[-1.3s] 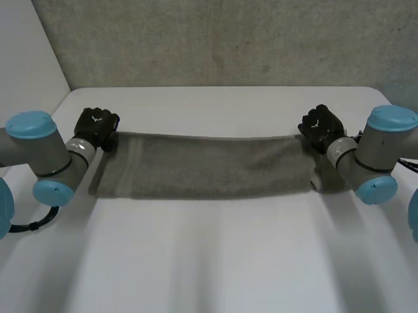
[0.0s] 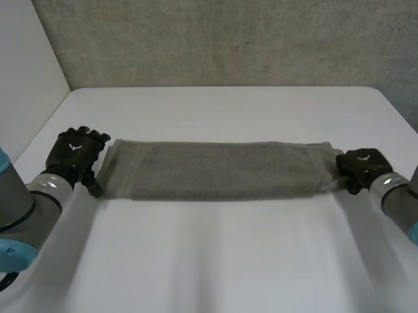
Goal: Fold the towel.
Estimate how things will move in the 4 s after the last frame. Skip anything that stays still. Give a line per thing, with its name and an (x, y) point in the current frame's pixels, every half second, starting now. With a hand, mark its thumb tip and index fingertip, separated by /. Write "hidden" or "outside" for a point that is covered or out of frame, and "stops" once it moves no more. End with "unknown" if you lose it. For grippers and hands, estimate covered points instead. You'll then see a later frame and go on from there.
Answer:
gray towel: (221, 170) (280, 178) (265, 177) (250, 177) (237, 177) (224, 177) (216, 177) stops
left robot hand: (99, 195)/(108, 138) (101, 198)/(110, 140) (102, 198)/(111, 139) (103, 198)/(112, 139) (120, 170)/(125, 106) (141, 135)/(143, 66) (170, 155)/(172, 91) (186, 187)/(191, 128) (149, 134)/(145, 58)
right robot hand: (345, 182)/(339, 164) (388, 116)/(380, 99) (354, 151)/(342, 130) (319, 185)/(303, 161) (287, 182)/(264, 153) (255, 170)/(225, 135) (239, 179)/(213, 136) (244, 184)/(228, 132) (312, 120)/(312, 53)

